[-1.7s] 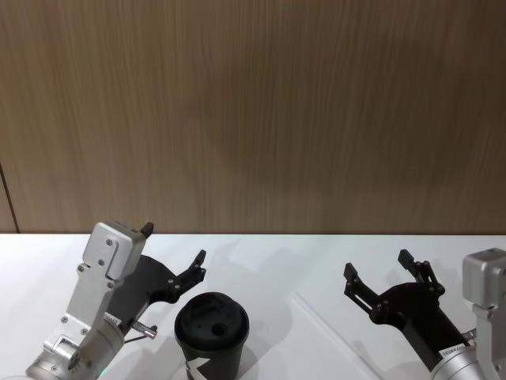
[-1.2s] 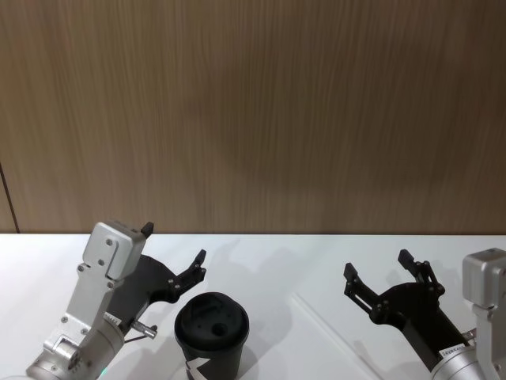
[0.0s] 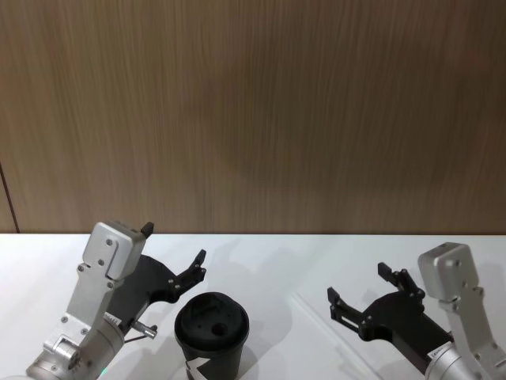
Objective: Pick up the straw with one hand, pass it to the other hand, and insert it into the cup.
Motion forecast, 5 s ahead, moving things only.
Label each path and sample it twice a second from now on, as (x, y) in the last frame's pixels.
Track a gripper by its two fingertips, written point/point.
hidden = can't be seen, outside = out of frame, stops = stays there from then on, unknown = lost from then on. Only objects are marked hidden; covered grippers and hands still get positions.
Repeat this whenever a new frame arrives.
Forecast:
white straw: (338, 336) (338, 336) (338, 336) (338, 336) (338, 336) (338, 336) (338, 336) (337, 334) (342, 317) (348, 279) (332, 235)
robot's right gripper: (332, 292)/(381, 266) (340, 317)/(383, 289) (349, 327)/(390, 302) (345, 337)/(383, 313) (337, 345)/(375, 320) (337, 345)/(363, 325) (344, 338)/(353, 331) (346, 336)/(348, 335) (348, 326)/(349, 325) (357, 279)/(358, 278) (344, 233)/(346, 233)

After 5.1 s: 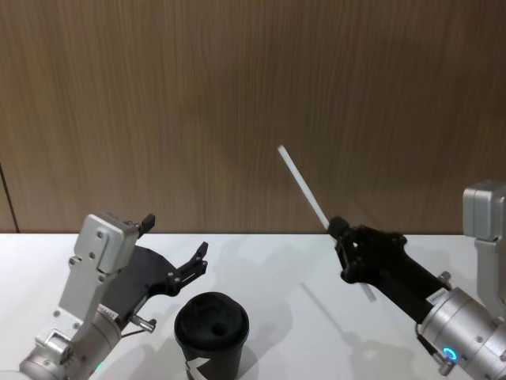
white straw: (327, 224) (281, 191) (268, 184) (254, 178) (246, 174) (245, 174) (244, 173) (244, 173) (244, 172) (243, 169) (241, 169)
robot's left gripper: (152, 216)/(203, 244) (150, 198)/(202, 229) (147, 185)/(198, 212) (151, 166)/(197, 187) (163, 144)/(204, 160) (184, 135)/(221, 145) (201, 130)/(232, 130) (218, 124)/(247, 123) (228, 118)/(251, 118) (230, 116)/(238, 116) (228, 120)/(229, 120)
robot's right gripper: (334, 221)/(336, 221) (290, 190)/(292, 190) (266, 180)/(267, 180) (258, 177)/(260, 177) stops

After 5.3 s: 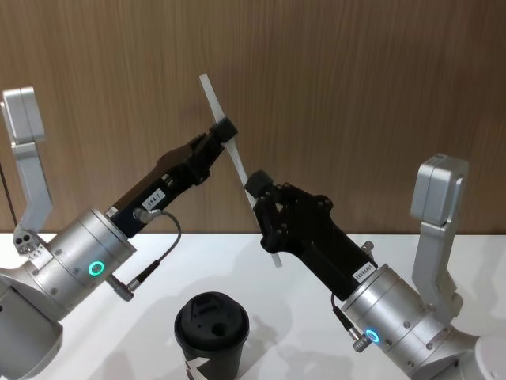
white straw: (240, 170) (235, 171) (221, 175) (206, 186) (198, 200) (194, 214) (196, 222) (197, 230) (206, 236) (210, 241) (216, 266)
robot's left gripper: (228, 122)/(229, 122) (224, 122)/(225, 122) (212, 128)/(213, 129) (199, 139)/(200, 139) (192, 155)/(194, 156) (186, 171)/(188, 172) (186, 183)/(188, 184) (193, 185)/(195, 185) (204, 191)/(205, 192) (207, 195)/(209, 196) (214, 208)/(216, 208)
robot's right gripper: (253, 176)/(257, 174) (240, 177)/(264, 167) (231, 186)/(277, 165) (245, 204)/(294, 179) (253, 211)/(301, 186) stops

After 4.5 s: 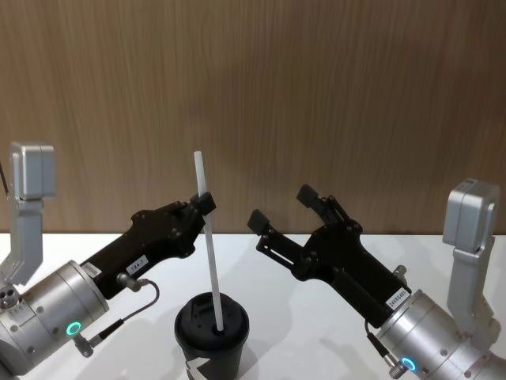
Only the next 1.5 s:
white straw: (210, 241) (216, 266) (222, 291) (228, 316)
robot's left gripper: (207, 195)/(209, 196) (214, 208)/(216, 208) (214, 217)/(227, 223) (196, 214)/(229, 230)

